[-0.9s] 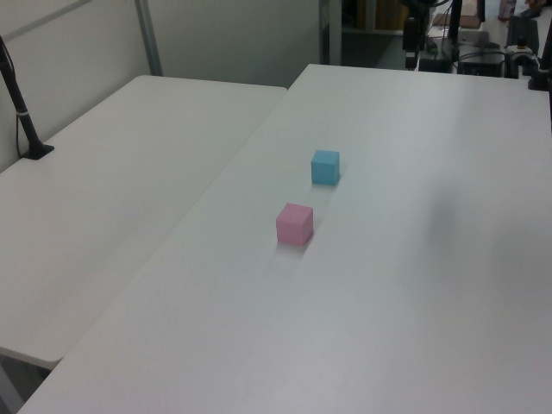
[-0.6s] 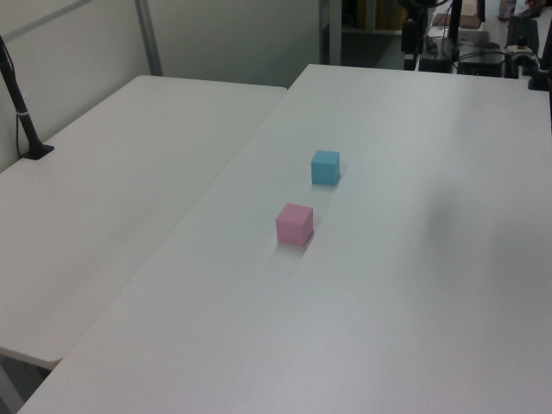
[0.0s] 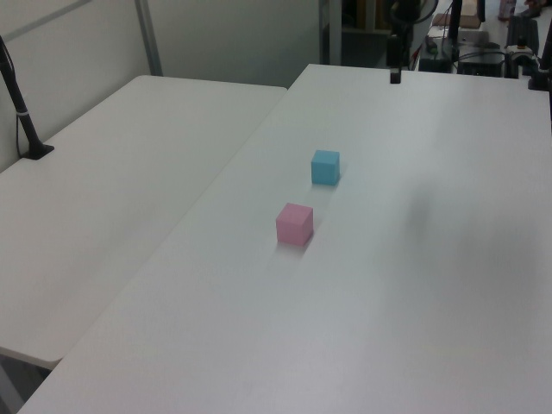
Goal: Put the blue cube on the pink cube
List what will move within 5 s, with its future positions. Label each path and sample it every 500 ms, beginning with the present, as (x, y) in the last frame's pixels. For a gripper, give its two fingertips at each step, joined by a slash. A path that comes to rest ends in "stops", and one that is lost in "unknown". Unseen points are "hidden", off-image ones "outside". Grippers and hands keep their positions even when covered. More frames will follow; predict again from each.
blue cube: (325, 167) (325, 167) (324, 166) (323, 161) (316, 135) (307, 179) (300, 201) (297, 198) stops
gripper: (405, 67)/(397, 83) (354, 112)/(344, 129) (339, 150)/(330, 169) (330, 162)/(321, 178) (319, 123)/(313, 134) (309, 163)/(301, 177) (303, 196)/(295, 211) (301, 195)/(291, 209) (301, 194)/(288, 211) (309, 149)/(290, 168) (400, 62)/(384, 76)

